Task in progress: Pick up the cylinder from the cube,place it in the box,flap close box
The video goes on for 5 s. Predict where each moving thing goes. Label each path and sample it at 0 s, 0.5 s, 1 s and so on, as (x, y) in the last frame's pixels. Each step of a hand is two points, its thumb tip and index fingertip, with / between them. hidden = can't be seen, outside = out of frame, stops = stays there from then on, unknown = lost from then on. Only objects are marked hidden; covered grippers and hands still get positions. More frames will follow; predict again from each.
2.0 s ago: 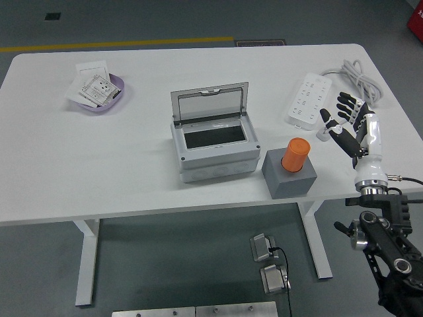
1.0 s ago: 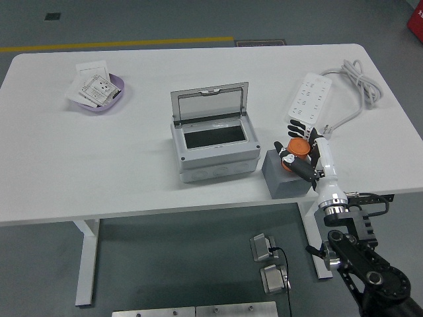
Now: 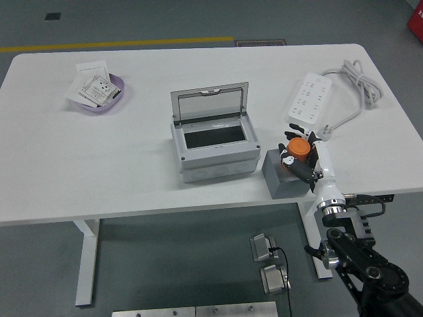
orange cylinder: (295, 155) (296, 154) (295, 151) (275, 131) (230, 118) (214, 120) (212, 126) (211, 125) (213, 127) hidden hidden
white and black robot hand: (280, 145)/(290, 125) (284, 143)/(284, 131) (283, 141)/(281, 130) (258, 123)/(254, 114) (213, 120)/(207, 110) (199, 128)/(192, 110) (198, 134)/(188, 115) (197, 133)/(187, 114) (199, 138)/(185, 117) (203, 142)/(187, 118) (196, 110)/(184, 83)
human hand on the right: outside outside outside outside outside outside outside (69, 10)/(75, 15) (187, 90)/(198, 100) (198, 98)/(205, 108) (198, 99)/(204, 111)
human hand on the left: outside outside outside outside outside outside outside outside (60, 8)/(62, 14) (117, 3)/(112, 7) (118, 6)/(115, 10)

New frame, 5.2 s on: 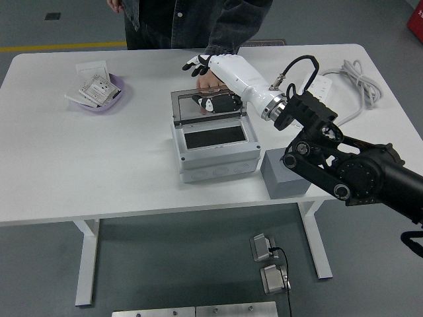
transparent hinged box lid: (210, 103) (210, 103) (210, 104) (211, 111) (214, 125) (215, 131) stops
white and black robot hand: (193, 97)/(183, 69) (186, 84)/(180, 56) (204, 101)/(199, 76) (201, 122)/(194, 96) (197, 145)/(186, 119) (215, 141)/(206, 112) (272, 116)/(273, 86) (353, 92)/(364, 68) (409, 80)/(420, 66) (420, 79)/(422, 65) (418, 78)/(422, 64)
human hand on the right: (198, 99)/(204, 113) (198, 100)/(204, 113) (197, 99)/(204, 113) (196, 98)/(203, 111) (195, 98)/(203, 107) (196, 95)/(205, 94) (60, 50)/(56, 41) outside outside outside outside
human hand on the left: (118, 7)/(117, 12) (118, 6)/(117, 12) (119, 5)/(117, 10) (115, 6)/(113, 10) (99, 7)/(98, 11) outside outside outside outside outside outside

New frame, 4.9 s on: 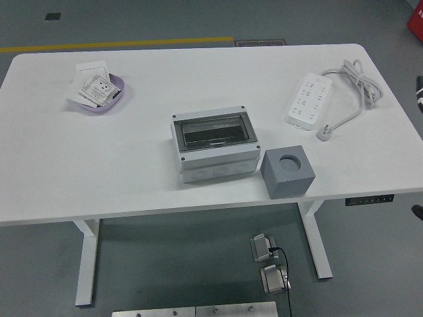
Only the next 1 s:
robot's right hand: outside (418, 73) (418, 75)

